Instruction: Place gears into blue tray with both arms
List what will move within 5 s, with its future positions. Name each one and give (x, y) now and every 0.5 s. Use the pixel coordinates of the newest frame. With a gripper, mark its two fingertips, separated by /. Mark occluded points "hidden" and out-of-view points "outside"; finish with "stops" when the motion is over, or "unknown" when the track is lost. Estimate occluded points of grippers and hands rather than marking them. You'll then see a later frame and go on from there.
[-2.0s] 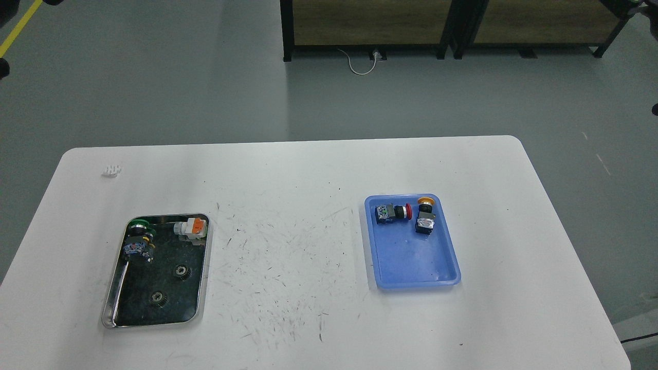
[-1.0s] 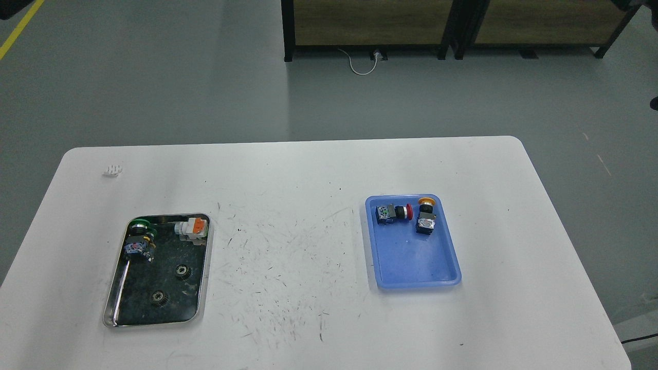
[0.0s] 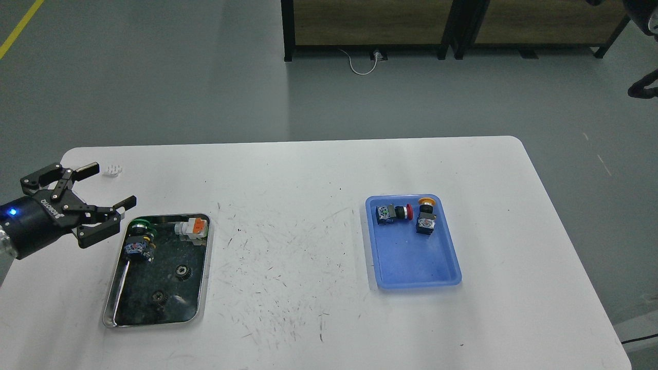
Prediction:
small black gear: (157, 298) (157, 298) (157, 298) (157, 298) (157, 298) (159, 297) (160, 291) (160, 277) (197, 256) (287, 265) (356, 286)
robot's left gripper: (123, 167)/(120, 200) (161, 233)/(152, 262) (179, 264)/(168, 292) (166, 277)/(158, 306) (169, 281)/(161, 307) (169, 286)/(163, 304) (170, 288)/(166, 300) (164, 277)/(160, 287) (195, 248)/(191, 257) (298, 254)/(291, 262) (362, 284)/(354, 291)

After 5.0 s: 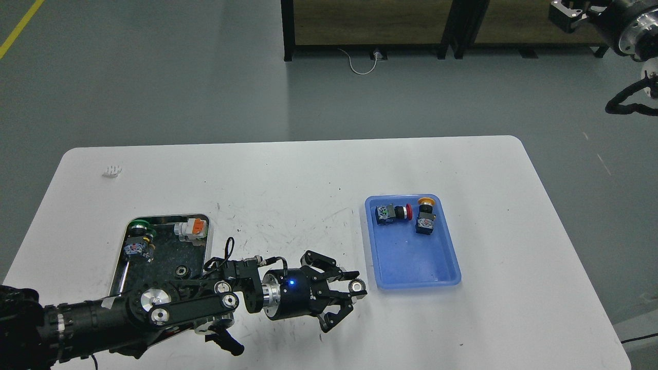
small black gear: (357, 287) (347, 282) (335, 281) stops
robot's left gripper: (363, 284)/(354, 291) (353, 279)/(344, 286) (345, 274)/(326, 288) (345, 224)/(326, 252) (194, 145)/(184, 179) (72, 115)/(68, 154) (24, 106)/(20, 148) (9, 104)/(5, 146) (7, 102)/(3, 145) outside outside
robot's right gripper: outside outside outside outside/(572, 4) (458, 35)/(463, 76) (339, 142)/(359, 170) (320, 216)/(351, 230) (314, 259)/(347, 268) (311, 264)/(344, 271) (308, 263)/(336, 268) (317, 264)/(337, 268)

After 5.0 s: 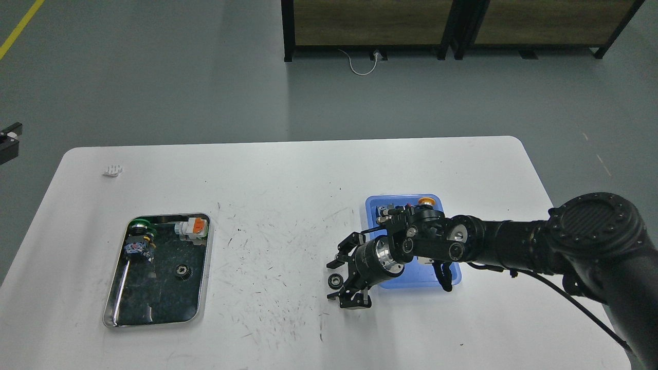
small black gear: (335, 281) (336, 280) (355, 244) (389, 242) (411, 253) (428, 260) stops
robot's left gripper: outside outside outside outside outside (4, 88)/(4, 132) (118, 139)/(109, 172) (198, 211)/(186, 239) (174, 246)/(162, 274) (180, 255)/(168, 281) (187, 254)/(175, 279)
robot's right gripper: (317, 264)/(337, 268) (326, 267)/(334, 268) (337, 233)/(343, 235) (415, 226)/(421, 229) (419, 233)/(442, 246) (394, 151)/(413, 175) (447, 48)/(455, 83) (502, 33)/(507, 70) stops

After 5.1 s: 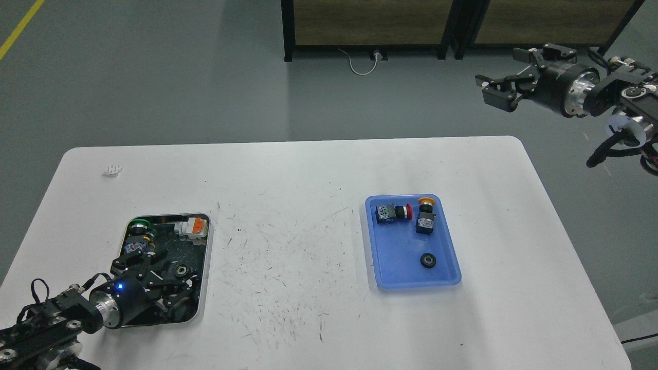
small black gear: (182, 271) (182, 271) (182, 271) (179, 262) (186, 225) (264, 249) (341, 275) (333, 273) stops
robot's left gripper: (188, 253)/(176, 278) (188, 258)/(179, 276) (190, 265)/(186, 273) (182, 257)/(179, 263) (191, 222)/(188, 228) (297, 252)/(292, 256) (350, 274)/(344, 278) (343, 273)/(337, 277) (338, 271)/(331, 275) (337, 275)/(329, 280) (343, 265)/(319, 281)
robot's right gripper: (505, 33)/(509, 70) (506, 32)/(511, 70) (508, 29)/(512, 67) (509, 28)/(513, 66) (514, 30)/(518, 68) (533, 31)/(537, 69) (550, 31)/(554, 70) (550, 37)/(554, 75) stops

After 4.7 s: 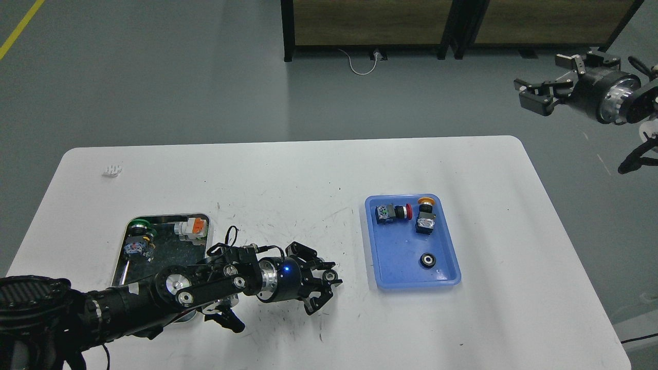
small black gear: (330, 277) (330, 277) (330, 277) (330, 277) (330, 277) (330, 277) (330, 277) (330, 277) (330, 277) (330, 277) (350, 268)
robot's left gripper: (341, 271)/(323, 283) (346, 250)/(321, 269) (259, 156)/(242, 184) (115, 134)/(101, 170) (68, 123)/(58, 163) (57, 117)/(48, 158) (51, 116)/(42, 157) (50, 116)/(41, 157) (48, 115)/(39, 156) stops
robot's right gripper: (548, 39)/(552, 77) (541, 41)/(546, 79) (438, 95)/(451, 128) (342, 182)/(367, 206) (306, 221)/(334, 241) (301, 240)/(331, 259) (306, 248)/(334, 264) (307, 252)/(332, 265) (313, 259)/(332, 268) (321, 265)/(330, 269) (326, 243)/(334, 247)

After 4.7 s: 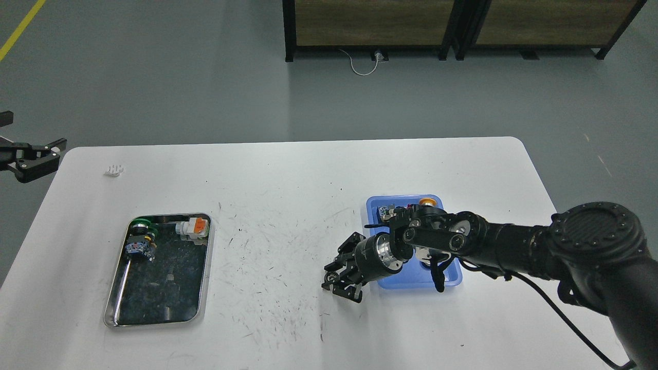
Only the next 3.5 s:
small black gear: (331, 277) (368, 260) (405, 242) (410, 245) (406, 245) stops
robot's left gripper: (45, 115)/(36, 156) (43, 119)/(33, 160) (42, 115)/(33, 156) (39, 115)/(30, 156) (25, 102)/(19, 144) (30, 30)/(38, 79) outside/(66, 11) outside
robot's right gripper: (323, 265)/(331, 268) (344, 215)/(351, 220) (401, 219)/(407, 225) (394, 208)/(416, 229) (407, 132)/(421, 163) (526, 11)/(514, 57) outside outside

